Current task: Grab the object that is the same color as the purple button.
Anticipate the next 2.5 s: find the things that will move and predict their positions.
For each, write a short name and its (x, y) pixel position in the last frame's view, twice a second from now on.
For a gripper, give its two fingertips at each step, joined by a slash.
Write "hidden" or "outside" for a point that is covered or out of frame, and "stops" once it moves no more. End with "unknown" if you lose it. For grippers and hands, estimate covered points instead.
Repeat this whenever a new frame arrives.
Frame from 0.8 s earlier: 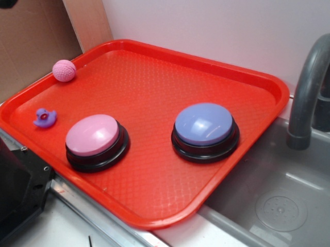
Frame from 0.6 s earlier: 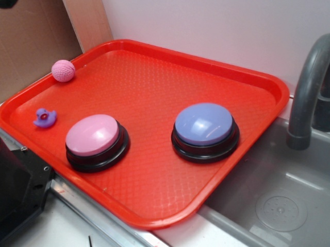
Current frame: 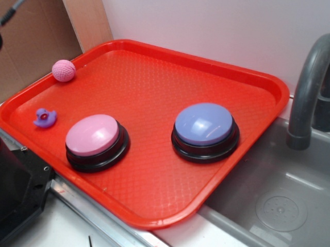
purple rubber duck: (45, 118) (46, 118) (47, 119) (48, 119) (52, 85) (56, 42)
robot's right gripper: outside outside/(26, 85) (32, 101)/(65, 103) (44, 116)/(74, 121) (46, 117)/(67, 123) (56, 56)/(75, 61)

